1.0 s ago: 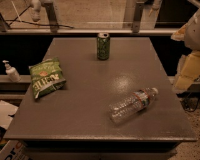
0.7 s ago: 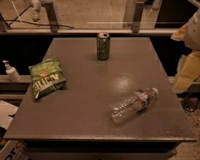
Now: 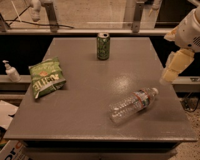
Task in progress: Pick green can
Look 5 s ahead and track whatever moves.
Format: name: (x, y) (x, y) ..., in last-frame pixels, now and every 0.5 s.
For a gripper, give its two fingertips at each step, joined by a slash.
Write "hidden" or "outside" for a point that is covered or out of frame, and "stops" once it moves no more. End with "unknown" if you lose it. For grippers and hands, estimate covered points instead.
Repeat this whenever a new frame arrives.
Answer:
robot gripper: (163, 82)/(165, 37) (144, 74)/(154, 37) (129, 69)/(143, 39) (118, 67)/(135, 40) (117, 66)/(134, 40) (110, 63)/(128, 39) (102, 59)/(122, 36) (100, 59)/(120, 36) (98, 59)/(118, 37) (95, 55)/(116, 36) (92, 52)/(110, 39)

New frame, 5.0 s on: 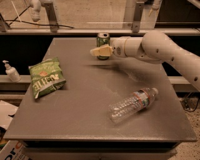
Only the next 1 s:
green can: (103, 46) (100, 47) (98, 47)
robot gripper: (92, 52)/(110, 39) (92, 49)/(99, 42) (91, 48)/(95, 43)

